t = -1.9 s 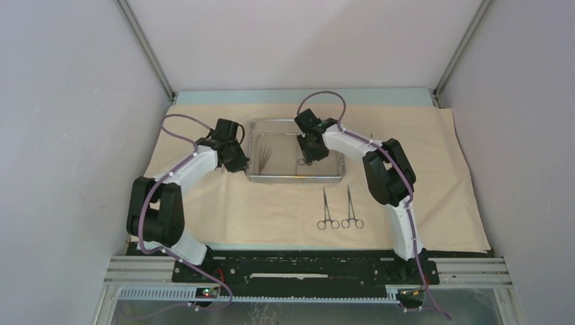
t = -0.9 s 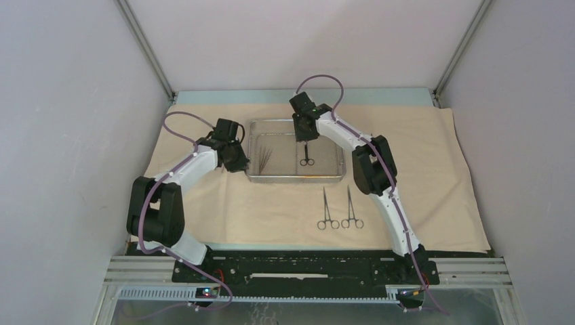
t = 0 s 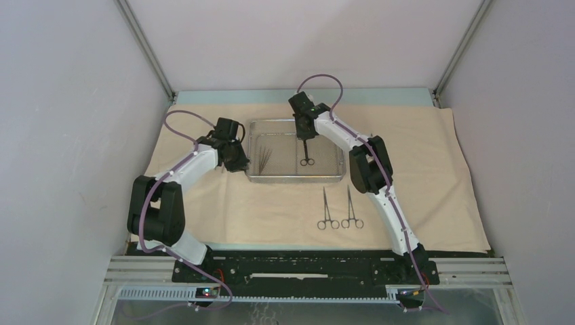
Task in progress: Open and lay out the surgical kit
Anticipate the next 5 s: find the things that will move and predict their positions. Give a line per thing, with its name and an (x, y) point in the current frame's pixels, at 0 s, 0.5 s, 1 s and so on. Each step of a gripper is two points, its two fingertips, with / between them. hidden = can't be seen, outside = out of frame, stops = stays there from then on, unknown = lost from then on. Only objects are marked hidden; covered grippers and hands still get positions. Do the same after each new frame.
small steel scissors: (306, 154) (306, 154) (306, 150) (305, 146) (304, 142) (315, 148) (331, 159) (337, 173) (354, 153) (359, 146) (359, 146)
robot's left gripper: (245, 168)/(246, 167) (245, 168)/(246, 167) (241, 160)/(249, 157) (242, 151)/(251, 147) (252, 145)/(262, 141) (256, 144)/(266, 140) (257, 144)/(266, 140) (257, 146)/(267, 142) (257, 150)/(267, 146) stops
robot's right gripper: (306, 138)/(307, 138) (306, 138)/(306, 138) (306, 131)/(306, 131) (305, 126)/(305, 126) (303, 120)/(303, 120) (313, 118)/(313, 118) (331, 137)/(331, 137) (337, 151)/(337, 151) (367, 134)/(367, 134) (359, 129)/(363, 130) (353, 142)/(359, 142)

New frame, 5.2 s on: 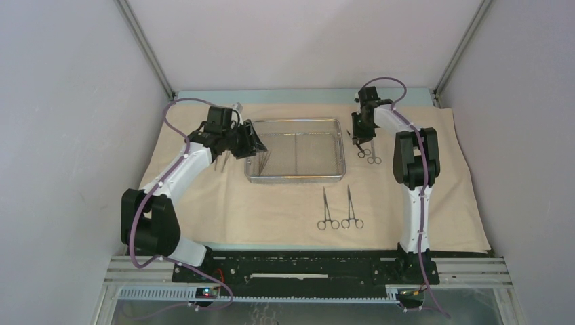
steel tweezers: (265, 162) (265, 162) (265, 162) (265, 162) (265, 162) (265, 162) (265, 162) (266, 162) (270, 156) (261, 160) (240, 183)
robot's left gripper: (256, 153)/(266, 149) (257, 153)/(266, 149) (257, 153)/(266, 149) (256, 154)/(265, 150) (265, 151)/(275, 150) (265, 156)/(274, 156) (265, 161)/(272, 161) (269, 158)/(271, 158) (272, 151)/(272, 151) (268, 142)/(268, 142) (240, 176)/(240, 176)
robot's right gripper: (354, 143)/(359, 143) (355, 145)/(357, 145) (357, 151)/(359, 151) (352, 147)/(362, 147) (347, 128)/(359, 129) (341, 132)/(354, 133) (339, 131)/(351, 132) stops

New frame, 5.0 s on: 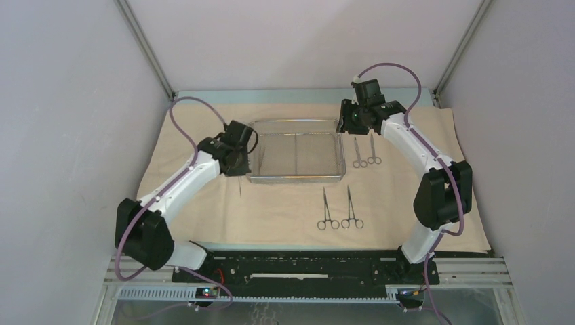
steel tweezers: (240, 180) (238, 207) stops
steel tweezers: (261, 160) (261, 160) (261, 160) (261, 160) (261, 160) (261, 160) (261, 160) (262, 160) (262, 157) (256, 153) (244, 169)
robot's left gripper: (241, 173)/(241, 173) (240, 202)/(240, 202) (241, 202)/(244, 202) (238, 195)/(242, 195) (258, 152)/(262, 152) (263, 151)/(267, 151) (262, 156)/(265, 156) (263, 157)/(265, 157) (263, 156)/(263, 156) (259, 140)/(259, 140) (242, 164)/(242, 164)

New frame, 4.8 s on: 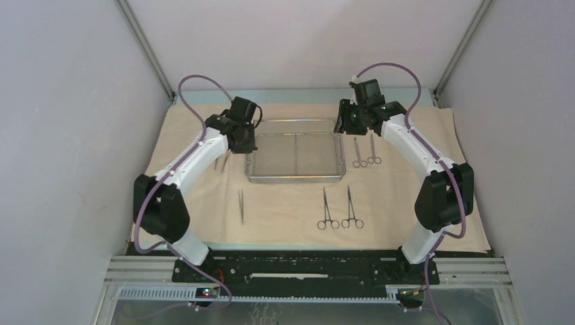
steel tweezers: (247, 156) (239, 189) (251, 202) (251, 206) stops
robot's left gripper: (248, 151)/(248, 151) (241, 184)/(241, 184) (253, 195)/(253, 195) (253, 200)/(253, 200) (252, 202)/(252, 202) (248, 203)/(252, 202) (246, 172)/(251, 171) (242, 162)/(247, 161) (245, 164)/(249, 164) stops
robot's right gripper: (334, 131)/(346, 132) (333, 131)/(344, 132) (333, 131)/(344, 132) (332, 132)/(343, 133) (331, 132)/(342, 133) (325, 136)/(338, 135) (306, 153)/(318, 148) (296, 166)/(307, 158) (299, 176)/(309, 166) (299, 178)/(309, 167) (304, 171)/(307, 168)

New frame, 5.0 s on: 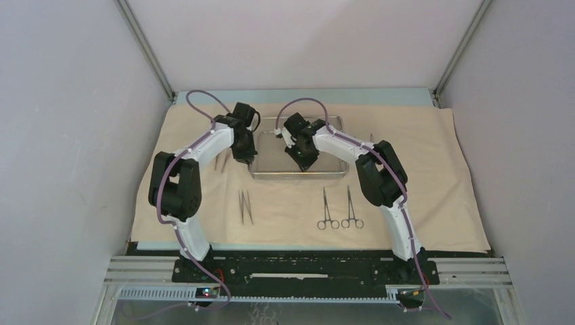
slim steel scalpel handle: hidden hidden hidden hidden hidden (306, 155) (300, 145) (295, 136) stops
robot's left gripper: (248, 162)/(250, 162) (250, 152)/(251, 152) (248, 156)/(249, 156) (248, 156)/(249, 156) (248, 157)/(249, 157) (247, 149)/(248, 149) (246, 155)/(247, 155) (246, 162)/(247, 162) (241, 161)/(251, 160) (235, 155)/(253, 151) (235, 157)/(253, 152)
robot's right gripper: (304, 170)/(307, 167) (303, 147)/(312, 142) (347, 155)/(364, 154) (340, 161)/(352, 162) (347, 161)/(347, 161) (349, 143)/(349, 143) (346, 159)/(346, 159) (338, 164)/(347, 166) (332, 146)/(346, 148) (309, 134)/(320, 135) (300, 136)/(308, 136)

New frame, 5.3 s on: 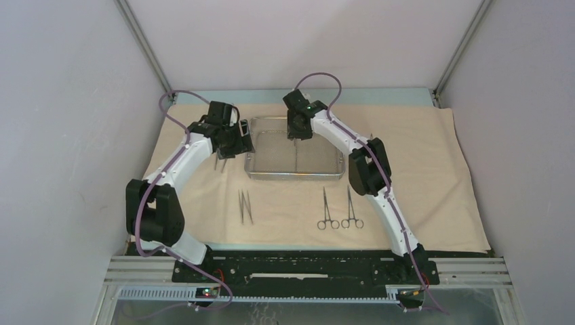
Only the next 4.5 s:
slim steel scalpel handle: (295, 136) (295, 136) (295, 136) (296, 137) (296, 138) (289, 139) (278, 143) (274, 142) stops
robot's left gripper: (236, 155)/(253, 150) (236, 155)/(254, 150) (236, 156)/(253, 151) (236, 156)/(253, 151) (238, 156)/(255, 150) (249, 153)/(262, 147) (262, 149)/(273, 141) (266, 143)/(275, 137) stops
robot's right gripper: (293, 139)/(302, 138) (296, 141)/(300, 140) (297, 142)/(297, 142) (298, 145)/(298, 145) (300, 145)/(300, 145) (288, 145)/(288, 145) (281, 147)/(281, 147) (276, 147)/(276, 147) stops

